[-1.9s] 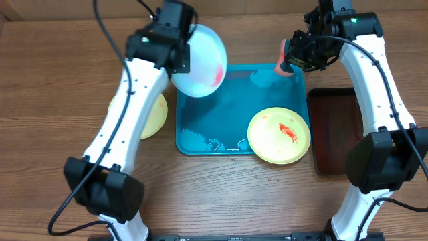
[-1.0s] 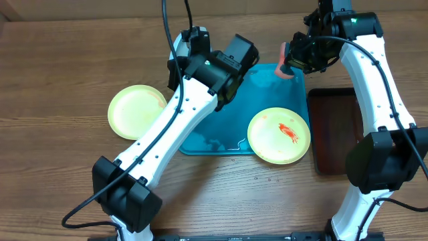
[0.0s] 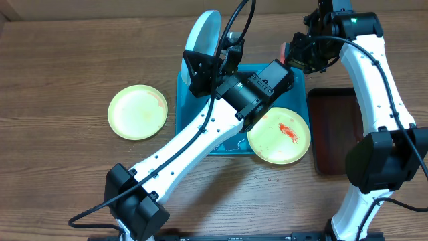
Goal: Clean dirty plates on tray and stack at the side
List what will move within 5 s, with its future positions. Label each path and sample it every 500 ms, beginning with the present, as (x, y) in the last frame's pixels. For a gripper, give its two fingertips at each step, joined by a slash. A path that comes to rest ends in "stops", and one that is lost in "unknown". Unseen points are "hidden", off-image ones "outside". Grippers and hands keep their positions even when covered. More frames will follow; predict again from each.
light blue plate: (201, 48) (183, 66) (165, 85) (136, 108) (139, 111) stops
yellow plate: (279, 135) (279, 135) (279, 135) (279, 135) (279, 135) (279, 135) (279, 135) (279, 135) (279, 135) (281, 135) (265, 118)
robot's left gripper: (184, 54)/(184, 54) (182, 71)/(182, 71) (132, 88)/(133, 88) (103, 119)/(103, 119) (113, 127)/(120, 122) (129, 96)/(143, 90) (219, 101)/(236, 98) (244, 129)/(255, 127) (248, 129)/(252, 128) (250, 130)/(251, 130) (237, 113)/(237, 113)

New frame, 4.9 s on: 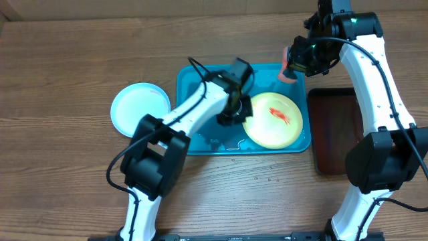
yellow plate: (272, 120) (237, 106) (235, 108) (232, 111) (229, 113) (226, 114) (232, 109) (243, 101) (245, 106) stops
red and green sponge: (288, 65) (288, 65) (284, 66) (284, 66) (284, 66) (284, 66) (283, 68) (277, 75) (261, 96) (256, 108) (253, 113)
robot's left gripper: (244, 122)/(244, 121) (210, 100)/(210, 100) (197, 113)/(217, 113) (217, 125)/(230, 120) (206, 126)/(217, 120) (198, 133)/(210, 126) (208, 126)/(209, 125) (215, 104)/(215, 104) (218, 107)/(218, 107) (214, 105)/(214, 105) (212, 107)/(212, 107)
robot's right gripper: (290, 67)/(290, 67) (290, 67)/(290, 67) (287, 68)/(287, 68) (285, 67)/(285, 67) (287, 69)/(287, 69) (287, 68)/(287, 68) (287, 68)/(287, 68) (281, 78)/(281, 78) (260, 95)/(261, 95) (258, 110)/(259, 110) (231, 110)/(231, 110)

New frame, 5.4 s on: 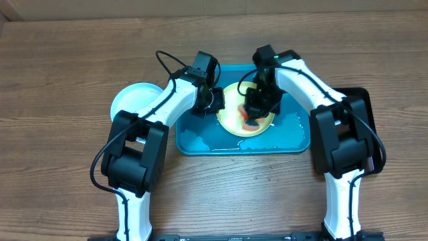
yellow plate: (245, 109) (246, 105) (245, 106) (244, 106) (243, 105) (241, 104) (243, 105) (245, 108) (237, 104) (207, 86) (202, 71)
red and green sponge: (250, 117) (251, 103) (248, 111) (243, 117) (234, 114) (224, 110) (240, 100) (266, 102) (286, 78) (294, 76) (294, 76)
robot's left gripper: (217, 108)/(217, 108) (217, 108)/(217, 108) (217, 109)/(217, 109) (217, 109)/(217, 109) (215, 108)/(215, 108) (214, 108)/(214, 108) (215, 108)/(215, 108) (217, 109)/(217, 109) (208, 99)/(208, 99) (179, 79)/(179, 79) (187, 69)/(187, 69)
robot's right gripper: (255, 117)/(255, 117) (257, 94)/(257, 94) (241, 117)/(241, 117) (271, 102)/(271, 102) (241, 100)/(241, 100) (224, 109)/(224, 109) (246, 96)/(246, 96) (271, 100)/(271, 100) (291, 74)/(291, 74) (297, 72)/(297, 72) (297, 72)/(297, 72)

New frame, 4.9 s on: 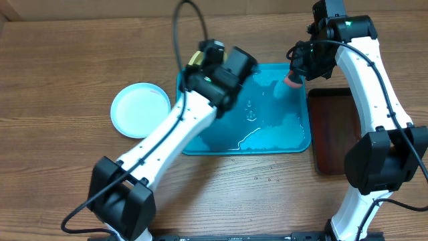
yellow plate: (204, 75) (198, 62) (202, 70) (174, 84) (137, 99) (139, 109) stops
red and green sponge: (294, 76) (294, 76) (294, 76) (294, 76) (294, 76) (294, 76) (300, 81) (322, 96) (338, 116) (332, 127) (334, 125)
robot's left gripper: (185, 72)/(185, 72) (182, 59)/(182, 59) (187, 64)/(187, 64) (159, 86)/(159, 86) (105, 105)/(105, 105) (112, 126)/(118, 122) (108, 94)/(122, 89) (166, 74)/(186, 74) (168, 72)/(189, 72) (163, 68)/(183, 68) (137, 58)/(172, 55)
robot's right gripper: (297, 72)/(297, 72) (297, 72)/(297, 72) (297, 72)/(297, 72) (297, 72)/(297, 72) (297, 72)/(297, 72) (297, 72)/(297, 72) (298, 76)/(298, 76) (341, 89)/(341, 89) (341, 114)/(341, 114) (333, 112)/(343, 118) (330, 61)/(365, 78)

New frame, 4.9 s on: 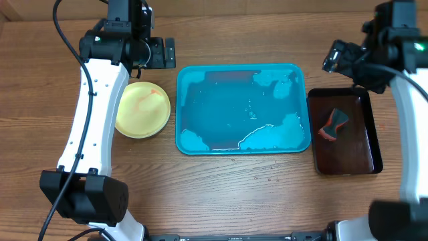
robot's left gripper: (137, 58)/(172, 55) (137, 58)/(172, 55) (137, 58)/(172, 55) (137, 58)/(172, 56) (137, 58)/(172, 56) (137, 58)/(172, 56) (137, 58)/(172, 56) (137, 58)/(172, 56) (137, 58)/(172, 56) (75, 47)/(123, 40) (80, 111)/(123, 105)
robot's right gripper: (327, 63)/(361, 79) (344, 78)/(383, 96) (345, 85)/(385, 105) (348, 71)/(389, 81) (325, 120)/(359, 121) (317, 131)/(349, 132) stops

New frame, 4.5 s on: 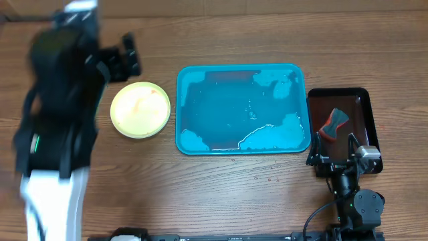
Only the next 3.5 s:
robot's left gripper: (75, 47)/(123, 40) (80, 111)/(123, 105) (101, 141)/(139, 137) (107, 144)/(144, 141) stops

